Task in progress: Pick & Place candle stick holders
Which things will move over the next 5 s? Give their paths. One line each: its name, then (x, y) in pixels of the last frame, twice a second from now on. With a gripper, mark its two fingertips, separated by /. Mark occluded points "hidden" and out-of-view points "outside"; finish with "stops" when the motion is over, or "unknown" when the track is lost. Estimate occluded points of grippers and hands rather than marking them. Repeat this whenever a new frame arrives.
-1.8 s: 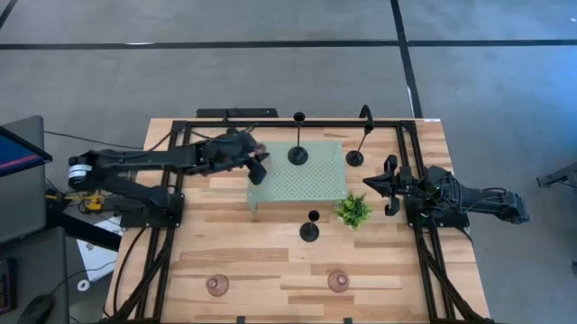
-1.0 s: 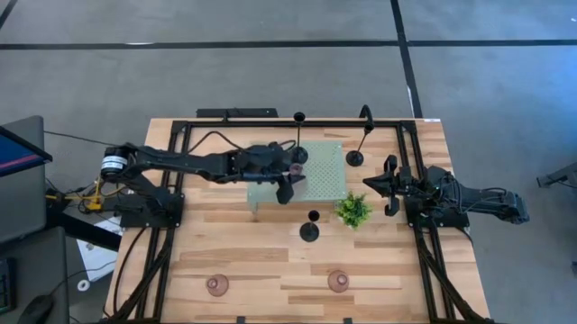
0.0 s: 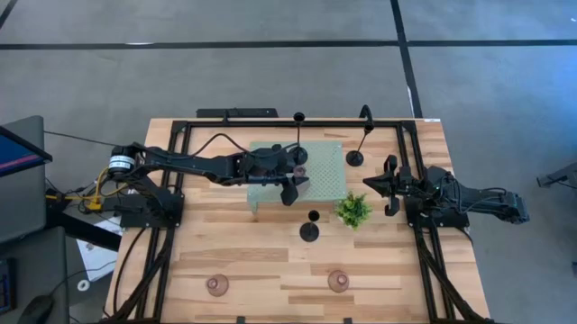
robot's left gripper: (304, 170)/(307, 178) (303, 167)/(307, 178) (299, 167)/(304, 181) (281, 162)/(286, 178) (265, 164)/(268, 178) (259, 169)/(260, 173) (246, 170)/(246, 171) (241, 176)/(241, 177) (244, 179)/(244, 180) (247, 183)/(247, 184) (248, 183)/(249, 184)

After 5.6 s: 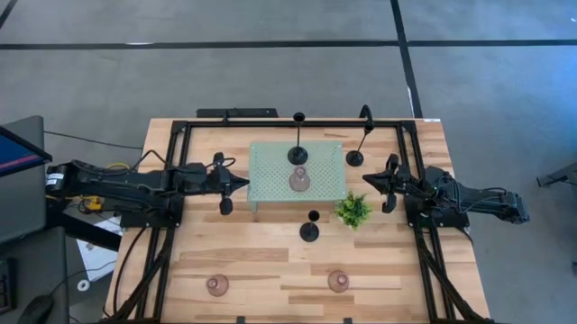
black metal candlestick: (359, 148) (359, 148) (359, 148) (359, 148) (359, 148) (359, 148) (359, 148) (359, 148) (359, 148) (362, 142) (363, 127)
robot's right gripper: (363, 176)/(363, 176) (364, 170)/(364, 170) (370, 157)/(373, 154) (369, 155)/(377, 148) (364, 152)/(371, 147) (361, 145)/(369, 140) (358, 139)/(365, 135) (353, 136)/(358, 133) (356, 133)/(356, 133) (357, 128)/(358, 128) (368, 104)/(368, 104)

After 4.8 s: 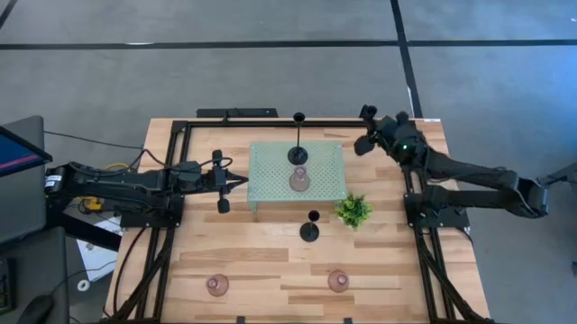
black metal candlestick: (366, 132) (359, 120) (340, 136) (331, 143) stops
robot's left gripper: (248, 178)/(248, 179) (248, 178)/(248, 179) (248, 178)/(248, 179) (248, 178)/(248, 179) (248, 178)/(248, 179) (248, 178)/(248, 179) (248, 178)/(248, 179) (248, 178)/(248, 179) (248, 178)/(248, 179) (248, 179)/(248, 180) (253, 196)/(252, 197)
robot's right gripper: (363, 116)/(363, 116) (355, 107)/(355, 107) (331, 126)/(331, 126) (326, 128)/(326, 128) (319, 133)/(319, 132) (320, 129)/(320, 129) (320, 130)/(321, 128) (319, 132)/(323, 125) (338, 136)/(343, 126) (361, 154)/(362, 150) (364, 165)/(364, 164)

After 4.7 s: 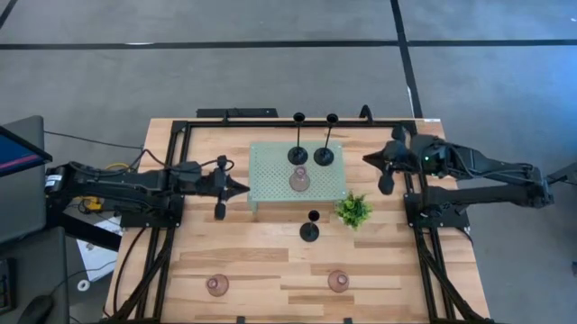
robot's left gripper: (249, 188)/(249, 189) (258, 198)/(258, 198) (274, 203)/(274, 203) (274, 216)/(274, 216) (274, 222)/(274, 222) (281, 230)/(281, 231) (282, 230)/(282, 230) (269, 211)/(269, 211) (263, 210)/(263, 210) (261, 206)/(261, 206) (258, 201)/(258, 201)
robot's right gripper: (363, 159)/(363, 158) (363, 166)/(363, 166) (355, 173)/(355, 173) (349, 190)/(349, 190) (335, 213)/(335, 213) (330, 225)/(330, 225) (331, 221)/(331, 221) (334, 220)/(334, 220) (332, 215)/(332, 215) stops

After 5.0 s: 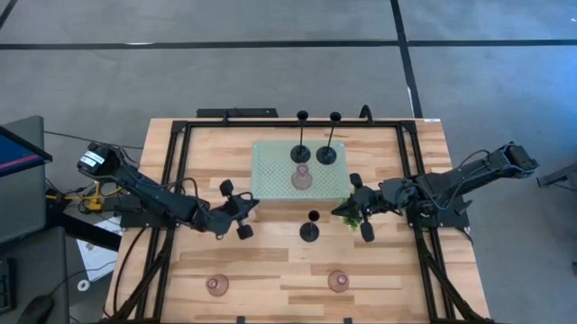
robot's left gripper: (258, 201)/(258, 201) (265, 218)/(265, 218) (278, 227)/(278, 227) (291, 221)/(291, 221) (296, 216)/(297, 222) (303, 214)/(303, 226) (311, 216)/(311, 228) (302, 213)/(303, 221) (286, 215)/(286, 218) (281, 213)/(281, 213) (275, 206)/(275, 206)
robot's right gripper: (332, 213)/(332, 213) (332, 213)/(332, 213) (339, 206)/(339, 206) (344, 196)/(344, 196) stops

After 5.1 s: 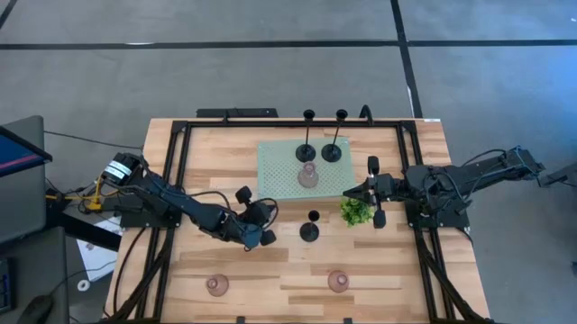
robot's left gripper: (274, 205)/(274, 205) (270, 200)/(270, 200) (269, 196)/(269, 196) (269, 200)/(269, 200) (267, 242)/(267, 242) (278, 258)/(278, 258) (290, 235)/(290, 235) (301, 234)/(301, 235) (302, 215)/(303, 221) (303, 211)/(305, 224) (312, 214)/(313, 227)

